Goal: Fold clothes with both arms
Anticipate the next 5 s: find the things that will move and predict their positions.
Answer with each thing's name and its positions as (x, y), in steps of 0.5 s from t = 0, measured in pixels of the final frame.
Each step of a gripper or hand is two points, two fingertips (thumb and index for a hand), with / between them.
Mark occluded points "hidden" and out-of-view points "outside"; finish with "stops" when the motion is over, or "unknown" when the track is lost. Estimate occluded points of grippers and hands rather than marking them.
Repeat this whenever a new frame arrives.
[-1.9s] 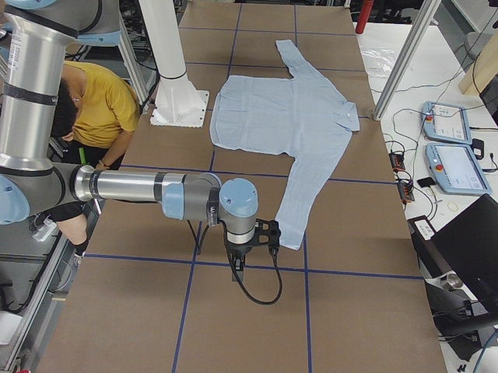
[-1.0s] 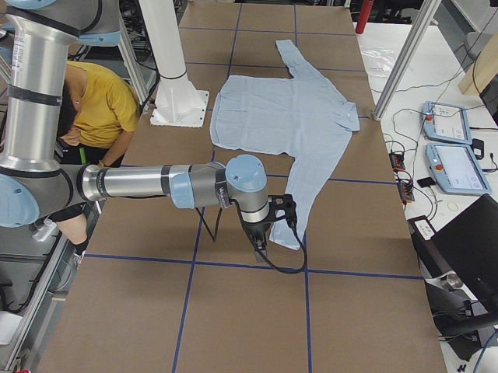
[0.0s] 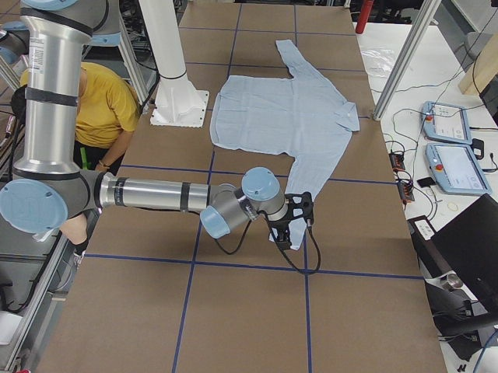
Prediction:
light blue long-sleeved shirt: (289, 127) (289, 127) (289, 127) (289, 127) (289, 127) (289, 127) (288, 123) (287, 119) (285, 116) (284, 114) (282, 113)
hand on the right: (97, 166)/(95, 172) outside outside outside outside outside outside (84, 152)/(81, 160) (84, 149)/(80, 159) (84, 144)/(79, 156) (84, 141)/(79, 153)
robot's right gripper: (289, 218)/(290, 243) (293, 227)/(291, 248) (290, 231)/(289, 251) (291, 234)/(290, 250) (291, 237)/(290, 248) (293, 236)/(293, 236) (313, 190)/(313, 190) (320, 128)/(320, 128) (322, 96)/(322, 96) (314, 84)/(314, 84) (307, 76)/(307, 77)

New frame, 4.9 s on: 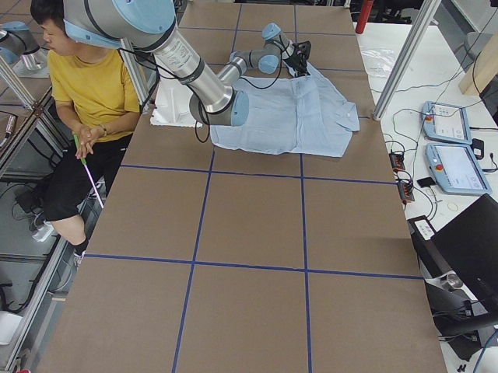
reacher stick with green handle: (90, 176) (90, 176) (90, 176) (90, 176) (91, 178) (89, 177) (85, 173) (82, 169) (81, 169) (81, 168) (81, 173)
hand on the left: (88, 142)/(84, 153) (92, 136)/(87, 146) (95, 131)/(89, 140) (79, 136)/(75, 146) (78, 141)/(77, 151) (77, 137)/(77, 148) (76, 127)/(76, 138) (76, 118)/(75, 129) (76, 120)/(75, 130) (76, 121)/(76, 130) outside
hand on the right: (83, 141)/(78, 154) (86, 140)/(81, 150) (88, 140)/(85, 147) (86, 145)/(84, 153) (85, 145)/(83, 153) (83, 142)/(82, 150) (81, 137)/(80, 146) (79, 132)/(79, 141) (79, 132)/(79, 141) (79, 131)/(79, 140) outside
robot's left gripper: outside outside outside/(296, 1) (292, 15)/(286, 20) (284, 27)/(280, 32) (280, 37)/(278, 41) (278, 40)/(276, 44) (278, 41)/(275, 45) (278, 42)/(275, 46) stops
robot's right gripper: (308, 77)/(308, 77) (308, 68)/(306, 76) (325, 78)/(322, 91) (333, 107)/(335, 124) (327, 146)/(331, 167) (318, 155)/(321, 176) (316, 157)/(319, 178) stops

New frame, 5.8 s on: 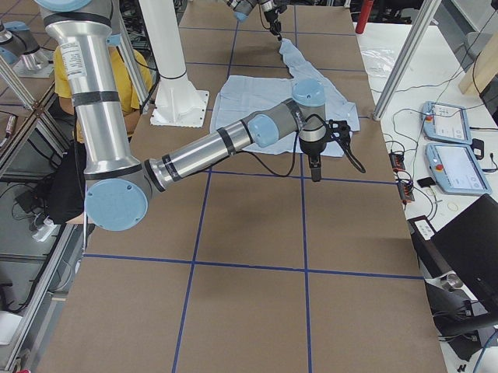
reacher stick with green handle: (82, 183) (74, 191) (65, 198) (59, 192) (53, 187) (47, 181) (65, 175) (82, 170) (91, 167) stops
robot's left gripper: (282, 42)/(282, 42) (300, 43)/(300, 43) (310, 63)/(310, 63) (299, 91)/(299, 91) (288, 110)/(288, 110) (286, 117)/(286, 117) (284, 112)/(279, 116) (290, 87)/(282, 93) (300, 63)/(290, 70) (304, 51)/(293, 57) (304, 50)/(293, 57)
robot's right gripper: (314, 159)/(316, 180) (313, 159)/(316, 181) (314, 160)/(316, 182) (314, 160)/(316, 182) (314, 161)/(316, 182) (314, 161)/(315, 183) (314, 153)/(314, 175) (301, 130)/(299, 149) (299, 112)/(298, 127) (310, 106)/(312, 116) (306, 106)/(309, 114)

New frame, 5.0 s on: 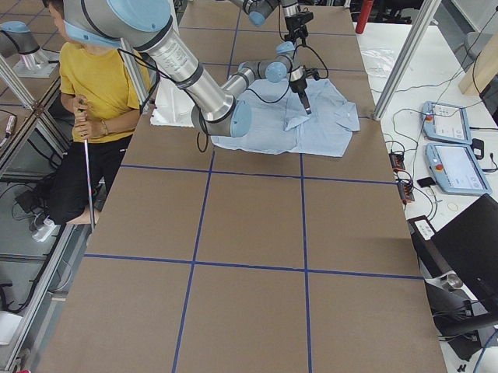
reacher stick with green handle: (89, 167) (64, 174) (60, 176) (94, 168) (98, 167) (58, 179) (66, 175) (91, 166) (104, 165) (73, 187) (75, 186)
hand on the left: (84, 99)/(84, 108) (85, 102)/(84, 111) (85, 104)/(84, 114) (85, 107)/(86, 116) (86, 108)/(88, 117) (88, 105)/(91, 116) (88, 107)/(92, 117) (88, 110)/(91, 119) (88, 112)/(92, 121) (91, 109)/(96, 118) (92, 107)/(97, 116)
hand on the right: (81, 123)/(75, 128) (80, 124)/(74, 131) (81, 124)/(74, 132) (85, 124)/(78, 131) (87, 126)/(81, 132) (86, 131)/(80, 138) (88, 132)/(82, 139) (91, 131)/(85, 137) (93, 131)/(87, 137) (91, 133)/(84, 140) (92, 135)/(85, 142)
robot's left gripper: (304, 50)/(293, 57) (303, 50)/(293, 57) (303, 50)/(293, 57) (301, 50)/(293, 56) (283, 54)/(277, 59) (254, 64)/(250, 70) (238, 71)/(235, 78) (234, 76)/(233, 80) (233, 77)/(232, 80) stops
robot's right gripper: (306, 106)/(309, 114) (301, 117)/(307, 122) (312, 132)/(322, 135) (317, 130)/(326, 139) (283, 126)/(282, 141) (249, 127)/(244, 142) (233, 126)/(228, 141) (232, 126)/(226, 141) stops

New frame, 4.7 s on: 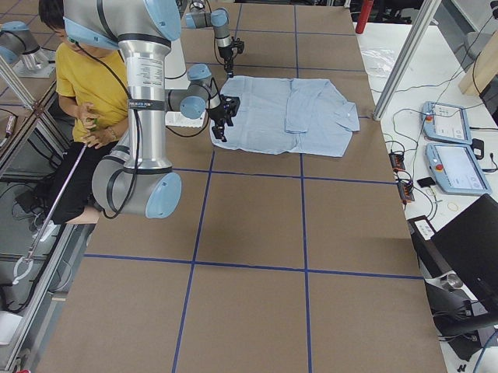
light blue long-sleeved shirt: (282, 117) (282, 117) (282, 117) (282, 117) (282, 117) (282, 117) (282, 117) (281, 116) (272, 113) (262, 109) (264, 109)
reacher stick with green handle: (60, 197) (87, 178) (86, 171) (66, 171) (47, 171) (54, 169) (80, 166) (105, 163) hidden hidden hidden
robot's left gripper: (232, 79)/(232, 80) (232, 80)/(232, 80) (233, 80)/(233, 80) (235, 79)/(235, 79) (235, 79)/(235, 79) (235, 79)/(235, 79) (235, 79)/(235, 79) (235, 78)/(235, 78) (227, 70)/(227, 70) (210, 43)/(210, 43) (230, 46)/(230, 46)
robot's right gripper: (230, 127)/(225, 141) (227, 127)/(221, 141) (223, 135)/(217, 150) (218, 142)/(215, 150) (216, 144)/(214, 151) (216, 144)/(214, 150) (216, 144)/(215, 145) (216, 144)/(216, 144) (209, 133)/(209, 133) (193, 108)/(193, 108) (218, 100)/(218, 100)

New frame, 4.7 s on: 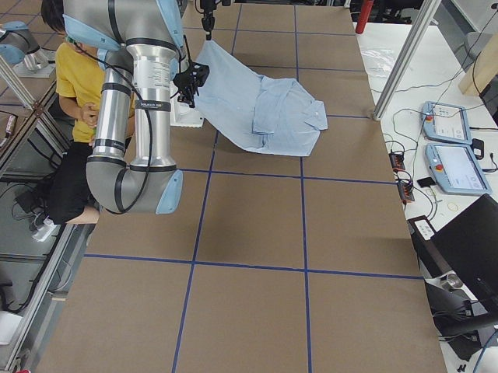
light blue long-sleeved shirt: (258, 107) (268, 110) (277, 113) (284, 115) (284, 116) (283, 116) (283, 117) (283, 117) (283, 116) (283, 113) (283, 110)
reacher stick with green handle: hidden hidden hidden (91, 183) (94, 174) (98, 166) stops
hand on the left: (94, 106)/(98, 113) (92, 108)/(96, 116) (90, 110)/(93, 119) (88, 112)/(90, 121) (84, 114)/(88, 122) (81, 115)/(85, 123) (80, 120)/(84, 128) (81, 125)/(85, 134) (81, 129)/(85, 139) (80, 132)/(84, 142) (80, 134)/(83, 145)
hand on the right: (96, 136)/(91, 143) (94, 135)/(89, 141) (92, 133)/(87, 140) (91, 131)/(85, 138) (89, 127)/(83, 135) (88, 123)/(81, 132) (88, 125)/(82, 135) (90, 130)/(84, 140) stops
robot's left gripper: (212, 40)/(212, 40) (248, 45)/(248, 45) (284, 48)/(284, 48) (299, 68)/(299, 68) (303, 76)/(303, 76) (301, 75)/(300, 77) (283, 67)/(278, 73) (265, 72)/(261, 78) (259, 80)/(256, 84) (257, 84)/(256, 85) (270, 73)/(270, 73)
robot's right gripper: (199, 105)/(199, 105) (236, 95)/(236, 95) (279, 99)/(279, 99) (304, 127)/(304, 127) (308, 145)/(308, 145) (308, 136)/(305, 144) (304, 127)/(299, 142) stops

